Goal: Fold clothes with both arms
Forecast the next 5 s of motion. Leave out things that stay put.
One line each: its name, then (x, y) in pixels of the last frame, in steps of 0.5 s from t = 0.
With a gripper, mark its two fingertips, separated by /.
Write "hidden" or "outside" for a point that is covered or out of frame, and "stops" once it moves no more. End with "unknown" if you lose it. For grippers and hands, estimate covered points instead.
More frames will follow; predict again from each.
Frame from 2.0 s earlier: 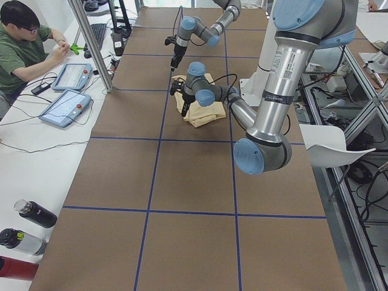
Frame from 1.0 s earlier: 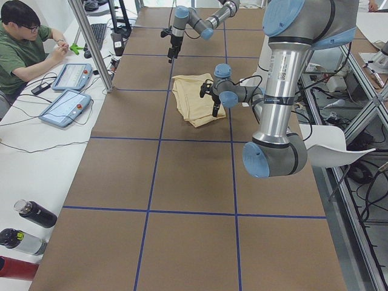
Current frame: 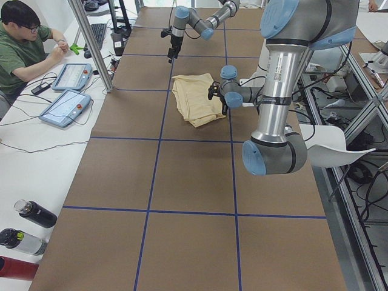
pale yellow shirt: (198, 99) (198, 99) (198, 99) (197, 99) (193, 101) (183, 105) (173, 109) (163, 113) stops
robot's left gripper: (224, 115)/(225, 110) (224, 116)/(225, 111) (224, 116)/(225, 112) (224, 113)/(224, 113) (215, 115)/(215, 115) (184, 124)/(184, 124) (139, 121)/(139, 121) (120, 123)/(123, 121) (120, 125)/(133, 117) (124, 126)/(136, 117) (124, 125)/(136, 117)
robot's right gripper: (170, 63)/(175, 59) (170, 63)/(175, 59) (170, 63)/(175, 59) (170, 63)/(175, 59) (170, 63)/(175, 58) (170, 63)/(175, 58) (170, 63)/(175, 58) (170, 63)/(175, 59) (167, 73)/(173, 68) (168, 90)/(174, 85) (175, 94)/(176, 93)

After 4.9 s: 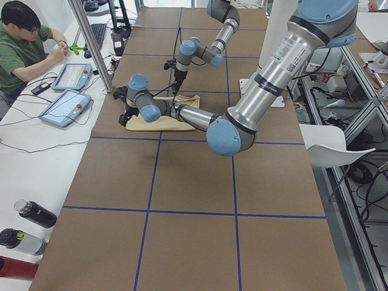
pale yellow shirt: (163, 113) (163, 113) (163, 113) (163, 113) (163, 113) (164, 112) (170, 106) (178, 98) stops
robot's right gripper: (174, 94)/(176, 92) (177, 96)/(178, 94) (178, 96)/(179, 94) (178, 96)/(180, 94) (178, 97)/(180, 94) (179, 96)/(179, 95) (184, 85)/(184, 85) (195, 80)/(195, 79) (194, 80)/(195, 77) (187, 83)/(191, 75) (185, 89)/(189, 80)

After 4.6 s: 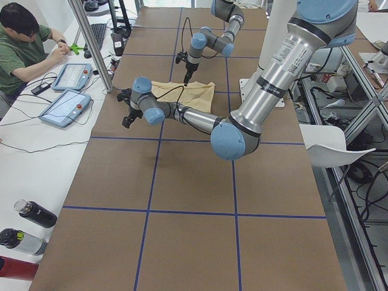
robot's left gripper: (128, 127)/(140, 119) (128, 127)/(140, 118) (128, 127)/(140, 118) (128, 126)/(140, 117) (128, 125)/(140, 116) (128, 125)/(140, 116) (128, 125)/(140, 116) (129, 124)/(141, 116) (148, 118)/(157, 106) (184, 107)/(188, 94) (201, 109)/(202, 97)
robot's right gripper: (186, 86)/(190, 77) (186, 90)/(189, 79) (187, 89)/(189, 78) (187, 89)/(188, 78) (187, 89)/(188, 78) (187, 86)/(188, 75) (191, 76)/(191, 65) (191, 70)/(191, 60) (189, 70)/(190, 63) stops

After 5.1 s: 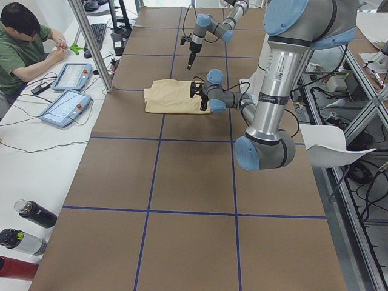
robot's left gripper: (201, 110)/(202, 98) (204, 110)/(205, 103) (206, 112)/(206, 105) (208, 114)/(208, 107) (210, 113)/(210, 107) (210, 113)/(210, 107) (210, 113)/(210, 108) stops
robot's right gripper: (189, 69)/(191, 64) (189, 69)/(191, 64) (189, 69)/(191, 64) (189, 69)/(191, 64) (189, 69)/(191, 64) (189, 69)/(191, 64) (189, 69)/(191, 64) (189, 70)/(192, 64) (189, 70)/(192, 64) (190, 71)/(193, 66) (195, 76)/(201, 71)

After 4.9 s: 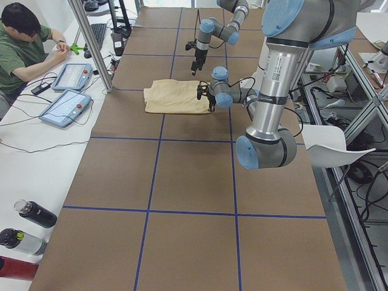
pale yellow shirt: (179, 97) (179, 97) (179, 97) (179, 97) (179, 97) (179, 97) (179, 97) (181, 95) (183, 93) (188, 91) (204, 85)
robot's left gripper: (210, 111)/(210, 111) (210, 110)/(210, 110) (210, 110)/(210, 110) (210, 109)/(210, 109) (210, 109)/(210, 109) (210, 109)/(210, 109) (210, 109)/(210, 109) (210, 109)/(210, 109) (212, 103)/(212, 103) (220, 86)/(220, 86) (233, 74)/(233, 74)
robot's right gripper: (193, 75)/(199, 70) (198, 84)/(206, 80) (202, 88)/(209, 84) (204, 89)/(210, 85) (204, 90)/(210, 86) (204, 91)/(209, 88) (205, 91)/(207, 90) (206, 91)/(206, 90) (203, 85)/(203, 85) (213, 70)/(213, 70) (222, 60)/(223, 60)

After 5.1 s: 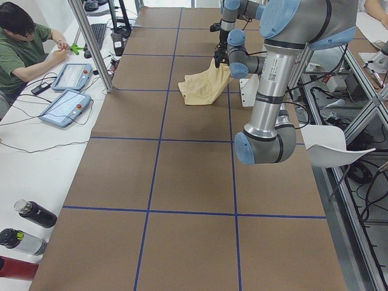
pale yellow shirt: (206, 85) (200, 89) (197, 91) stops
robot's left gripper: (232, 74)/(232, 74) (209, 82)/(209, 82) (192, 91)/(192, 91) (188, 94)/(188, 92) (177, 97)/(182, 87) stops
robot's right gripper: (221, 61)/(222, 61) (201, 69)/(201, 69) (190, 72)/(191, 72) (181, 76)/(182, 75) (176, 72)/(183, 67) (191, 84)/(195, 77) (191, 86)/(192, 77) (174, 86)/(176, 77) (159, 78)/(162, 69) (168, 80)/(170, 71) (181, 86)/(182, 77)

